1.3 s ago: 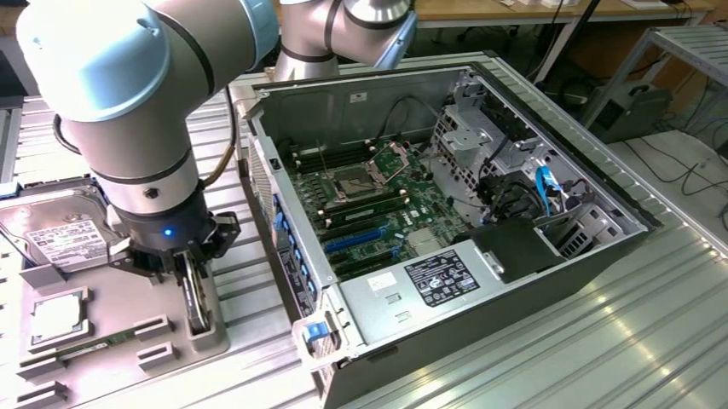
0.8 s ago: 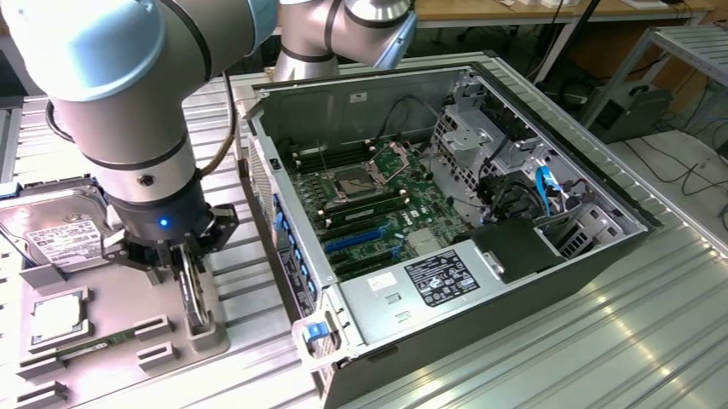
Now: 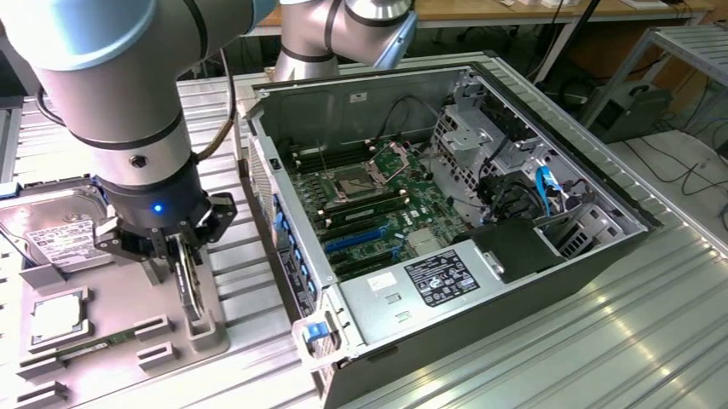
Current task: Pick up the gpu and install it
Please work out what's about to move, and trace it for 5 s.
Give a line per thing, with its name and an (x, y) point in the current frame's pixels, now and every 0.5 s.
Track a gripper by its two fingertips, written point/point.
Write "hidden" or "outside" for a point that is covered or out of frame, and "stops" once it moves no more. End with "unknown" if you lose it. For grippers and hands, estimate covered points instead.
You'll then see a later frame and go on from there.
slim graphics card: (185, 273) (185, 271) (184, 270) (183, 268) (181, 262) (176, 251) (170, 237) (164, 222) (157, 205) (151, 189) (144, 173)
gripper: (195, 259)/(176, 264) (194, 255)/(175, 260) (194, 255)/(175, 260) (194, 255)/(175, 260) (192, 251)/(173, 256) (188, 241)/(169, 246) (184, 227)/(163, 232) (178, 212)/(156, 217) (173, 197)/(150, 202) (167, 181)/(143, 186) (161, 163)/(135, 168)

